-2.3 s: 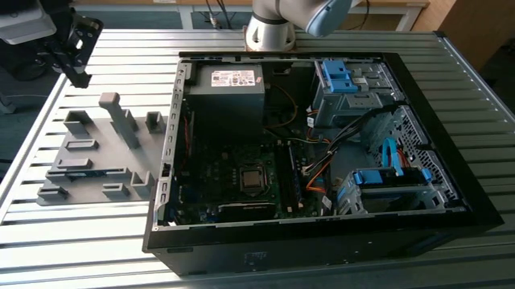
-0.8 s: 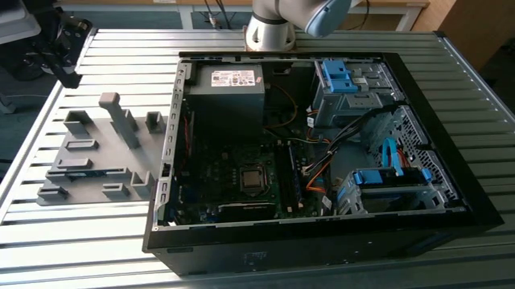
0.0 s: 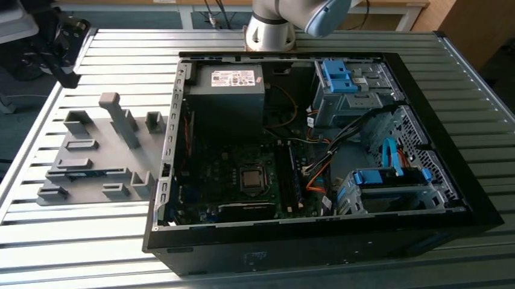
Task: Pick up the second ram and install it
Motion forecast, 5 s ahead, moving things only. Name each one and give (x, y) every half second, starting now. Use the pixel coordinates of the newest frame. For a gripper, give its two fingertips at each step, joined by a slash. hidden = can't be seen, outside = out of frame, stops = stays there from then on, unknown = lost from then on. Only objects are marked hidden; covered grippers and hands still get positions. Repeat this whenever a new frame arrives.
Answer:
gripper: (76, 86)/(75, 86) (75, 86)/(74, 86) (75, 86)/(74, 86) (73, 86)/(73, 86) (69, 86)/(68, 86) (65, 86)/(64, 86) (61, 87)/(60, 87) (56, 90)/(55, 90) (49, 94)/(49, 94) (40, 95)/(39, 95) (38, 95)/(37, 95)

